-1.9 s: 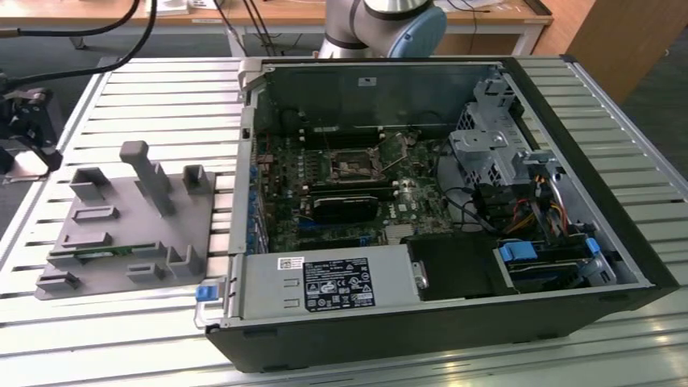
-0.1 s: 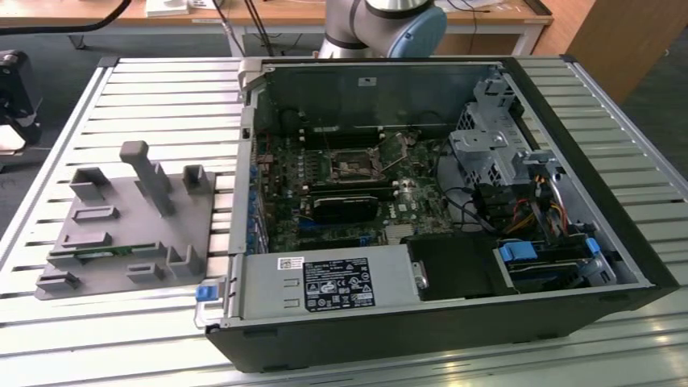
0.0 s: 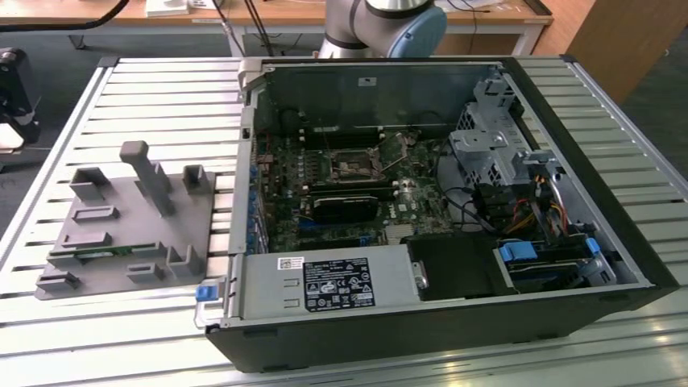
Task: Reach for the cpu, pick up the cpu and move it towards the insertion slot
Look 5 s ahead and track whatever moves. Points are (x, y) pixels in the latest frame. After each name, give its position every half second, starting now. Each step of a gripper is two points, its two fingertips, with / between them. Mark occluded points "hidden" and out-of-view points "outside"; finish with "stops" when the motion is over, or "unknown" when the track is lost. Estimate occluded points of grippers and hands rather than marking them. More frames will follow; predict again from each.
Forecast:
square silver CPU: (1, 137) (0, 129) (0, 123) (0, 118) (10, 118) (24, 117) (38, 116) (51, 116) (61, 115) (70, 115) (79, 114)
gripper: (35, 134)/outside (28, 126)/outside (21, 116)/outside (29, 114)/outside (44, 113)/outside (60, 113)/(13, 115) (74, 113)/(28, 115) (84, 112)/(38, 114) (94, 112)/(49, 114) (102, 112)/(57, 114) (110, 111)/(65, 114)

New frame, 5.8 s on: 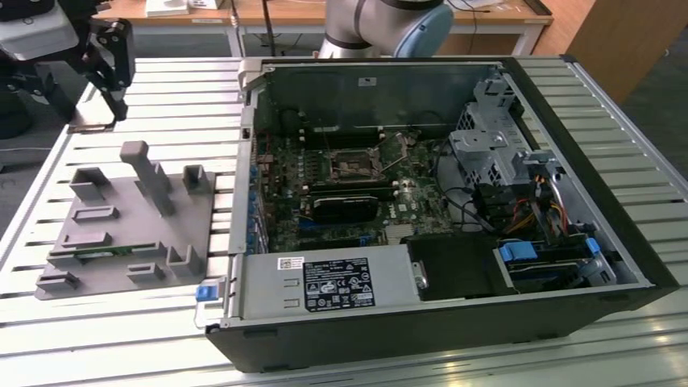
square silver CPU: (92, 114) (101, 114) (110, 114) (119, 114) (127, 114) (135, 114) (144, 113) (151, 113) (157, 113) (163, 113) (169, 113)
gripper: (123, 111)/(79, 113) (133, 111)/(88, 113) (141, 110)/(97, 113) (150, 110)/(106, 112) (158, 110)/(115, 112) (166, 110)/(123, 112) (174, 109)/(131, 112) (181, 109)/(138, 111) (186, 109)/(144, 111) (192, 109)/(150, 111) (198, 109)/(156, 111)

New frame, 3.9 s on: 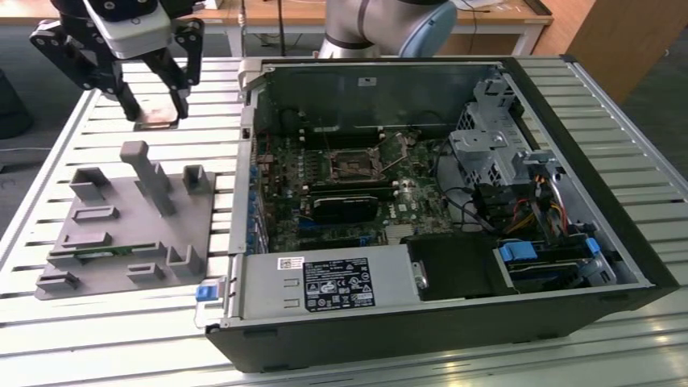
square silver CPU: (156, 113) (162, 113) (168, 113) (173, 113) (180, 112) (187, 112) (194, 112) (202, 111) (210, 111) (217, 111) (225, 111)
gripper: (185, 109)/(143, 111) (191, 109)/(149, 111) (196, 109)/(154, 111) (202, 109)/(160, 111) (208, 108)/(167, 110) (215, 108)/(173, 110) (222, 108)/(180, 110) (229, 108)/(188, 110) (237, 108)/(196, 110) (244, 107)/(203, 109) (252, 107)/(211, 109)

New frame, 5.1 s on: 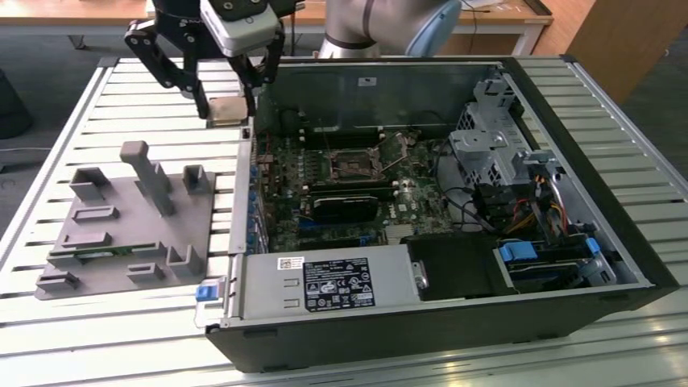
square silver CPU: (227, 111) (238, 110) (248, 110) (258, 110) (269, 107) (281, 103) (294, 96) (304, 92) (312, 89) (321, 85) (331, 82)
gripper: (253, 107)/(213, 109) (262, 107)/(222, 109) (274, 106)/(234, 108) (283, 106)/(243, 108) (294, 104)/(255, 106) (308, 98)/(270, 100) (318, 92)/(281, 93) (325, 87)/(289, 89) (333, 84)/(298, 85) (342, 81)/(307, 83) (350, 79)/(316, 81)

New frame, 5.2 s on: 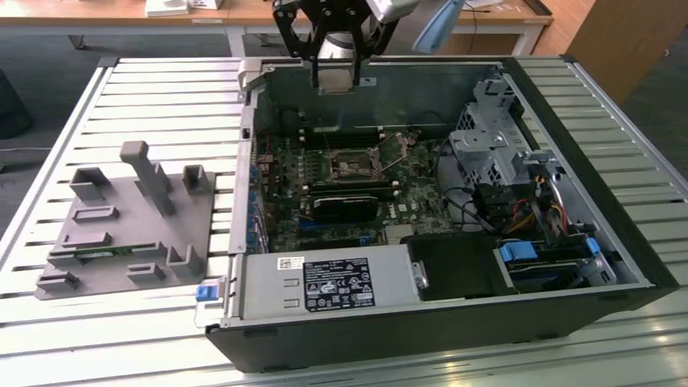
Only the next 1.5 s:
square silver CPU: (335, 81) (345, 80) (356, 79) (369, 78)
gripper: (354, 78)/(320, 80) (364, 77)/(330, 78) (375, 77)/(342, 78) (386, 77)/(353, 78)

